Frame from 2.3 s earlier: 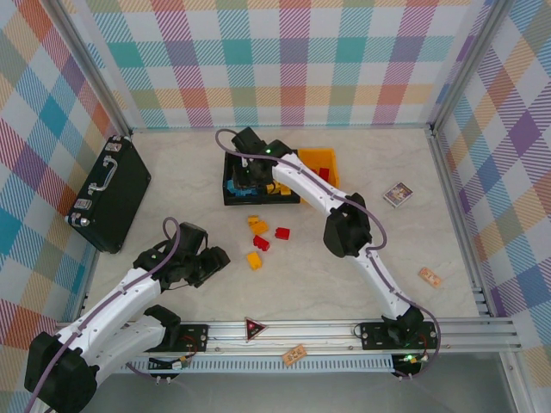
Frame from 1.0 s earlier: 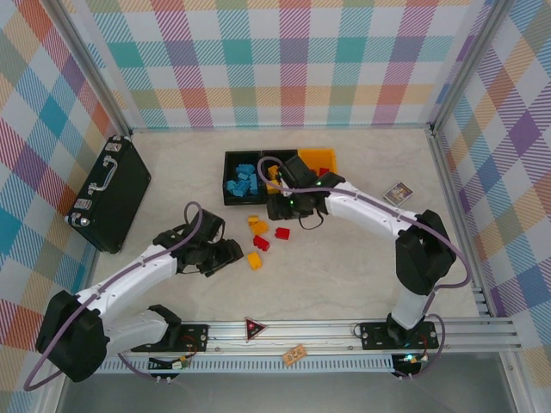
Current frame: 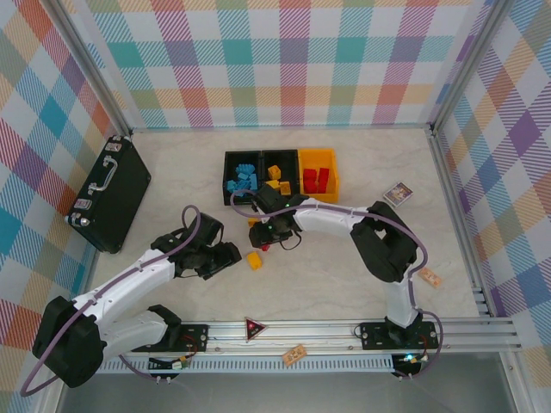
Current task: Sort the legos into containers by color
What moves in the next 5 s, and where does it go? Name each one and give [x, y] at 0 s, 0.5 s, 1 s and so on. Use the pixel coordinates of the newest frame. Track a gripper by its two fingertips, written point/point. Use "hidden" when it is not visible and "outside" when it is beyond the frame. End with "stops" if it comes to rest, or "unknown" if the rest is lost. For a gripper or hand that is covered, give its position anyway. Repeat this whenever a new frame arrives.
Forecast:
red lego brick: [261, 243] [261, 243] [262, 245] [284, 225] [308, 201] [314, 173] [315, 165] stops
robot's left gripper: [220, 268]/[236, 259] [220, 268]/[236, 259] [220, 271]/[235, 261] [227, 268]/[243, 260] [256, 255]/[271, 249] [264, 252]/[280, 247] [257, 252]/[274, 247] [251, 255]/[268, 249] [244, 259]/[261, 253] [245, 265]/[261, 261] [254, 256]/[262, 254]
robot's right gripper: [256, 242]/[268, 238] [253, 244]/[265, 240] [257, 243]/[262, 242] [269, 236]/[274, 234] [304, 201]/[310, 201] [311, 165]/[316, 166] [311, 155]/[321, 157] [317, 164]/[329, 166] [319, 194]/[333, 196] [317, 230]/[331, 232] [315, 236]/[329, 238]

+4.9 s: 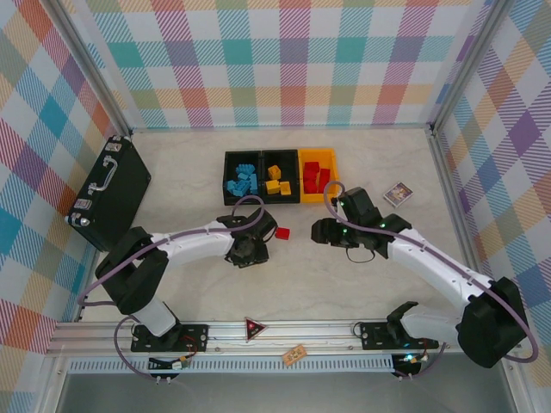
robot's left gripper: [251, 261]/[259, 259] [271, 228]/[280, 227] [276, 188]/[285, 187] [280, 169]/[288, 167] [277, 171]/[289, 169] [270, 178]/[284, 176] [240, 222]/[255, 218] [218, 256]/[235, 250] [214, 263]/[231, 256] stops
robot's right gripper: [314, 234]/[329, 236] [321, 242]/[335, 245] [324, 246]/[338, 250] [329, 251]/[343, 255] [329, 251]/[343, 255] [326, 251]/[341, 255] [309, 237]/[326, 237] [279, 230]/[300, 231] [273, 231]/[293, 232] [277, 233]/[291, 234] [282, 234]/[292, 234]

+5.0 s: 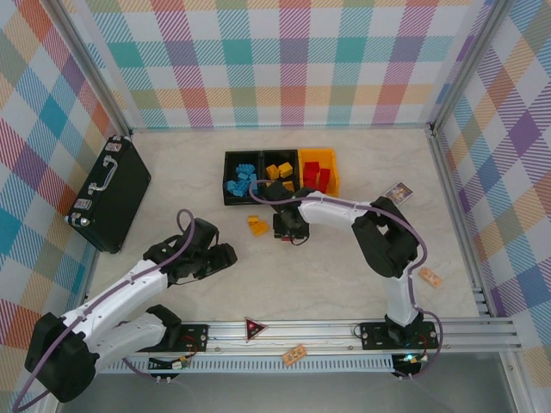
red lego brick: [287, 236] hidden hidden [320, 179] stops
robot's left gripper: [215, 266]/[231, 258] [226, 261]/[242, 254] [241, 252]/[258, 246] [242, 253]/[259, 248] [240, 253]/[258, 248] [244, 245]/[262, 239] [249, 236]/[271, 229] [253, 232]/[270, 227] [254, 232]/[267, 229] [265, 218]/[279, 216] [279, 182]/[292, 179]
robot's right gripper: [282, 234]/[292, 234] [302, 216]/[312, 217] [324, 180]/[334, 183] [321, 174]/[332, 176] [315, 171]/[331, 174] [321, 184]/[339, 188] [326, 224]/[345, 229] [330, 238]/[347, 244] stops

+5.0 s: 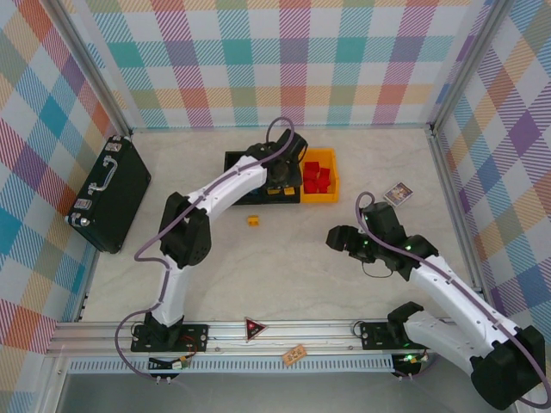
small yellow lego brick: [253, 220] [253, 220] [253, 220] [253, 220] [253, 220] hidden hidden hidden hidden hidden [275, 169]
robot's left gripper: [279, 182]/[292, 180] [279, 173]/[292, 171] [274, 177]/[295, 174] [266, 183]/[287, 180] [242, 214]/[264, 213] [241, 220]/[261, 218] [245, 221]/[259, 221] [249, 220]/[256, 220] [255, 207]/[263, 206] [271, 182]/[279, 181] [277, 162]/[285, 161]
robot's right gripper: [329, 239]/[345, 246] [330, 241]/[347, 248] [329, 242]/[346, 249] [325, 245]/[342, 251] [300, 239]/[317, 242] [292, 241]/[309, 242] [294, 240]/[311, 241] [295, 242]/[312, 243] [297, 239]/[314, 241] [305, 238]/[322, 240] [314, 242]/[332, 245]

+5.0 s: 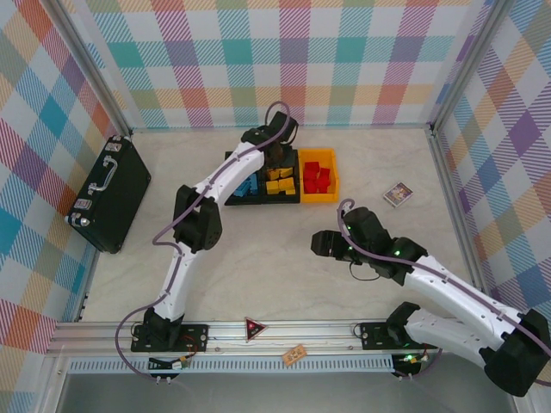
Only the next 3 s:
small yellow lego brick: [275, 169] [288, 174] stops
robot's left gripper: [277, 162]/[285, 161] [271, 168]/[287, 167] [248, 176]/[266, 176] [189, 197]/[221, 190] [159, 203]/[191, 195] [169, 209]/[199, 205] [167, 205]/[196, 200]
robot's right gripper: [314, 242]/[332, 245] [316, 242]/[335, 245] [314, 235]/[337, 237] [317, 208]/[346, 210] [359, 200]/[392, 202] [368, 206]/[398, 207] [369, 198]/[398, 200]

